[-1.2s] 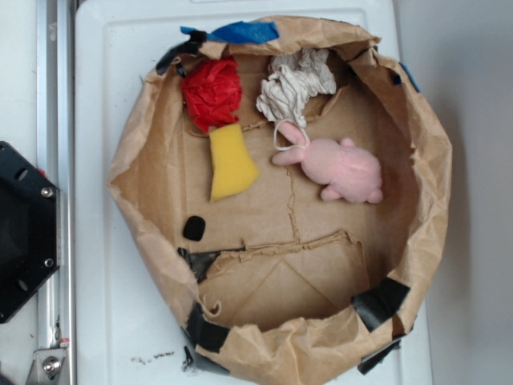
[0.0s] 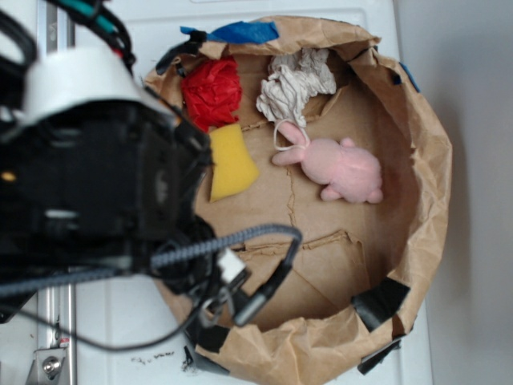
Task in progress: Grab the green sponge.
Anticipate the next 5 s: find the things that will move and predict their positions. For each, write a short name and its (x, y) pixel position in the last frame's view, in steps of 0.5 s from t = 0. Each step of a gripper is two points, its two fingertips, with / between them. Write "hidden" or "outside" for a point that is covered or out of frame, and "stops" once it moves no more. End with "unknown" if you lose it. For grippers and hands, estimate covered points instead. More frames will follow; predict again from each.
robot's right gripper: (148, 176)/(220, 251) (192, 149)/(267, 192) (187, 144)/(256, 185) (186, 146)/(245, 193) (185, 146)/(244, 193) (188, 132)/(252, 175) (192, 113)/(260, 151) (191, 113)/(259, 150) (188, 114)/(256, 153) (188, 125)/(252, 167) (187, 125)/(252, 167)

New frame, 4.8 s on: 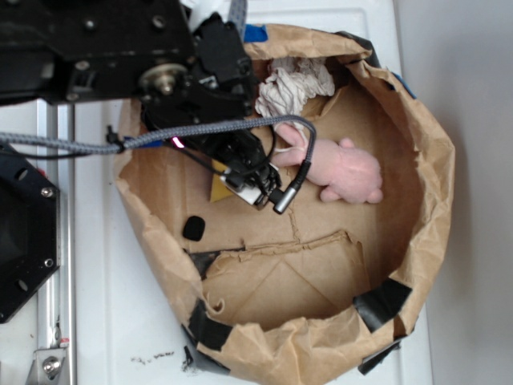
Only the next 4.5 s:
yellow and green sponge: (231, 163) (231, 163) hidden hidden (221, 164) (225, 164) (225, 164) (231, 163) (238, 161) (243, 159)
pink plush bunny: (335, 168) (335, 168) (335, 168) (335, 168) (335, 168) (335, 168) (335, 168) (335, 167) (334, 164) (335, 153)
robot's right gripper: (188, 125)/(252, 167) (177, 140)/(241, 182) (177, 174)/(244, 214) (233, 166)/(301, 200) (257, 143)/(322, 176) (207, 133)/(271, 172) (199, 125)/(262, 163) (216, 145)/(273, 178) (237, 148)/(280, 172) (243, 144)/(284, 172)

